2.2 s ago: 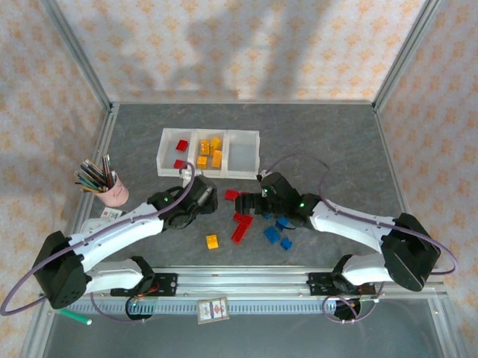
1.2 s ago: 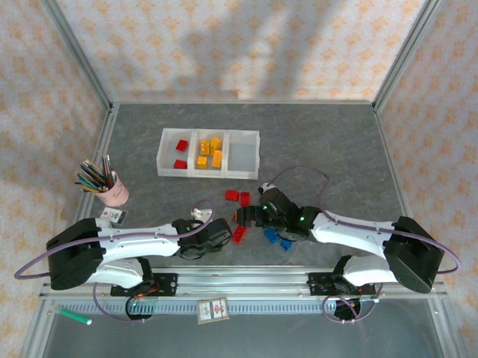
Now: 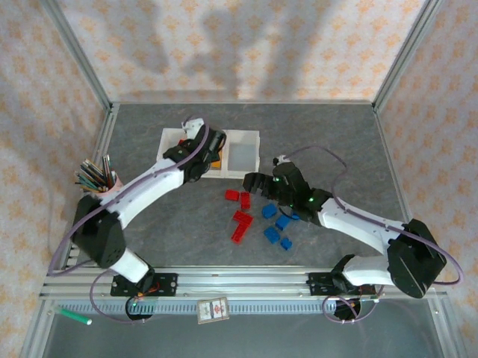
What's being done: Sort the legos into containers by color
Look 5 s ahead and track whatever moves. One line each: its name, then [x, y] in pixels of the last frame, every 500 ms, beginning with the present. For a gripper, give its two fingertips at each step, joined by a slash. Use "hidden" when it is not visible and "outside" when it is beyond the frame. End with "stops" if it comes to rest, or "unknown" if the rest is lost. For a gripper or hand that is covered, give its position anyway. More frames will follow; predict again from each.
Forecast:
robot's left gripper: [198, 146]/[206, 145] [202, 137]/[210, 136] [197, 138]/[213, 135] [213, 173]/[230, 173] [219, 192]/[239, 192] [224, 189]/[242, 189] [227, 189]/[238, 189] [220, 191]/[231, 191] [212, 195]/[228, 193] [215, 200]/[234, 199] [216, 200]/[228, 200]
robot's right gripper: [247, 179]/[269, 184] [245, 171]/[267, 177] [247, 169]/[269, 175] [257, 190]/[280, 195] [259, 196]/[282, 201] [260, 195]/[282, 200] [260, 195]/[282, 200] [258, 191]/[281, 196] stops

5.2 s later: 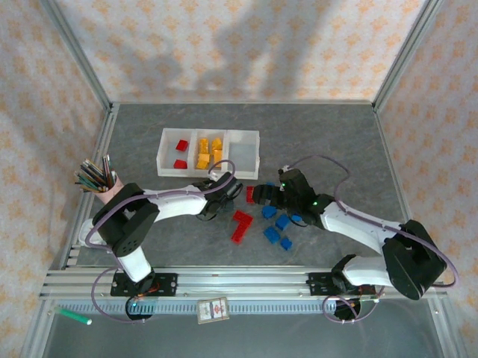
robot's left gripper: [216, 200]/[228, 200] [186, 172]/[198, 168] [168, 143]/[184, 137] [180, 145]/[200, 139] [234, 190]/[255, 190] [244, 194]/[261, 195] [247, 194]/[254, 195] [239, 190]/[246, 190] [189, 161]/[196, 159] [172, 144]/[180, 141] [171, 142]/[187, 137]
robot's right gripper: [256, 193]/[278, 197] [232, 190]/[254, 190] [229, 179]/[251, 181] [247, 173]/[269, 177] [272, 186]/[294, 193] [280, 181]/[301, 190] [279, 183]/[300, 192] [271, 181]/[293, 187] [240, 181]/[262, 183] [231, 171]/[253, 174] [234, 168]/[256, 172]

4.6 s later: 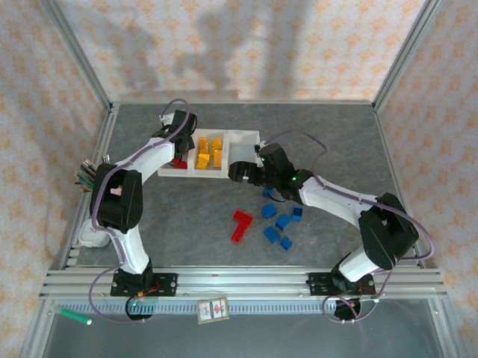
long red lego brick: [243, 218] [243, 218] [243, 218] hidden hidden hidden hidden hidden [183, 154] stops
robot's left gripper: [170, 143]/[182, 139] [173, 143]/[190, 138] [213, 184]/[233, 185] [232, 204]/[253, 211] [236, 211]/[255, 219] [237, 207]/[252, 213] [203, 174]/[220, 174] [174, 146]/[189, 141] [165, 144]/[182, 137] [169, 146]/[190, 139] [217, 205]/[239, 210]
robot's right gripper: [231, 171]/[253, 174] [237, 167]/[259, 171] [261, 186]/[282, 191] [272, 202]/[293, 208] [273, 203]/[295, 209] [272, 201]/[294, 207] [247, 188]/[269, 192] [234, 177]/[256, 181] [233, 176]/[255, 179] [247, 174]/[269, 178] [267, 199]/[289, 204]

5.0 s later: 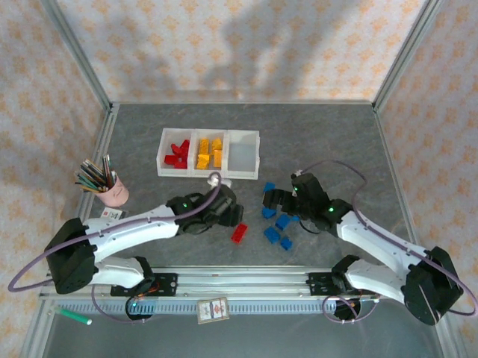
long red lego brick: [239, 233] hidden hidden hidden hidden hidden hidden hidden [168, 157] stops
robot's left gripper: [217, 204]/[238, 209] [227, 229]/[246, 236] [234, 231]/[244, 234] [231, 220]/[240, 222] [182, 169]/[191, 167] [165, 151]/[176, 147] [165, 146]/[181, 140] [185, 171]/[208, 168] [201, 198]/[226, 196] [205, 196]/[229, 192] [204, 196]/[229, 192]
robot's right gripper: [267, 198]/[289, 204] [271, 209]/[293, 215] [271, 209]/[293, 215] [262, 203]/[283, 208] [229, 181]/[250, 184] [215, 169]/[237, 172] [220, 166]/[241, 169] [248, 175]/[273, 179] [258, 186]/[280, 189] [260, 187]/[272, 189] [261, 183]/[268, 183]

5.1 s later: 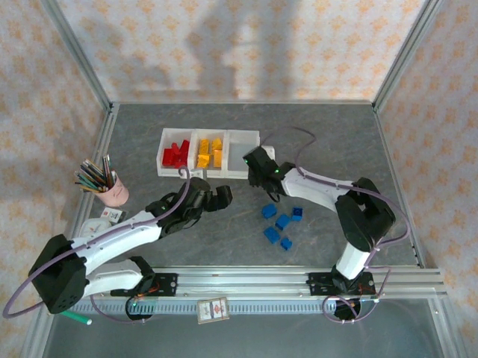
robot's left gripper: [203, 194]/[227, 190] [184, 179]/[208, 170] [184, 176]/[208, 167] [186, 174]/[209, 165] [205, 195]/[229, 191] [223, 208]/[248, 208] [225, 208]/[249, 207] [223, 205]/[247, 203] [199, 189]/[224, 184] [185, 178]/[210, 170] [183, 174]/[207, 165]
robot's right gripper: [255, 175]/[263, 175] [232, 149]/[240, 149] [233, 143]/[245, 143] [241, 145]/[255, 146] [265, 171]/[281, 172] [292, 201]/[309, 206] [290, 207]/[303, 212] [294, 208]/[301, 210] [266, 170]/[273, 171] [245, 145]/[251, 145] [240, 139]/[246, 139]

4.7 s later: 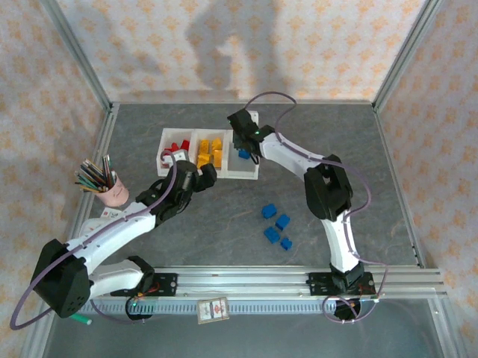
blue lego brick: [269, 211] [269, 211] [269, 211] [269, 211] [269, 211] [269, 211] [269, 211] [265, 206] [258, 198] hidden [240, 163]
robot's left gripper: [184, 175]/[209, 167] [183, 173]/[207, 164] [182, 172]/[206, 163] [188, 174]/[211, 167] [208, 195]/[231, 190] [208, 200]/[230, 194] [203, 200]/[226, 192] [203, 200]/[225, 193] [188, 191]/[211, 182] [175, 183]/[199, 173] [175, 183]/[199, 173]
robot's right gripper: [242, 139]/[248, 140] [239, 141]/[248, 141] [236, 136]/[248, 136] [249, 141]/[262, 142] [270, 184]/[285, 185] [261, 208]/[279, 206] [260, 209]/[273, 206] [262, 207]/[270, 205] [244, 176]/[253, 175] [235, 153]/[243, 153] [233, 151]/[246, 152]

